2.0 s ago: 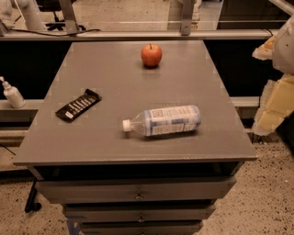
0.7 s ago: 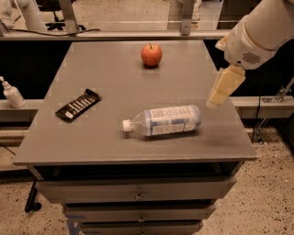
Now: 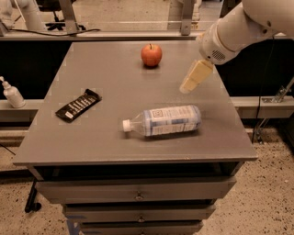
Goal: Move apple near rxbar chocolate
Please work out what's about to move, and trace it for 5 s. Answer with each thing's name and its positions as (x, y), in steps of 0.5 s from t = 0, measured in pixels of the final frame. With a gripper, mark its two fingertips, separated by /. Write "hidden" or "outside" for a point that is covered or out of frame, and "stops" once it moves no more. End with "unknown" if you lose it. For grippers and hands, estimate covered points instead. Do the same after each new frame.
red apple: (152, 55) (152, 55) (152, 55) (152, 55) (152, 55) (152, 55) (152, 55) (152, 54) (154, 53) (152, 53) (142, 51)
robot gripper with yellow fingers: (183, 91)/(197, 39) (182, 89)/(198, 39) (175, 80)/(196, 37) (169, 71)/(190, 37) (163, 67)/(181, 39) (154, 61)/(170, 39) (143, 57)/(157, 40) (142, 58)/(152, 44) (145, 58)/(151, 47) (143, 59)/(149, 47) (132, 58)/(139, 45)

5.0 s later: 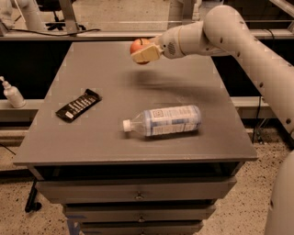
red apple: (142, 51) (123, 57) (112, 67) (111, 69) (112, 74) (111, 79) (109, 84) (108, 85) stops
robot gripper with yellow fingers: (132, 58)/(139, 45) (114, 64)/(120, 50) (102, 74)/(108, 59) (102, 76)/(108, 60) (102, 81)/(109, 65) (100, 86)/(107, 70) (99, 91)/(106, 75) (97, 93)/(105, 76) (95, 95)/(105, 75) (94, 97)/(105, 74) (94, 101)/(117, 71)

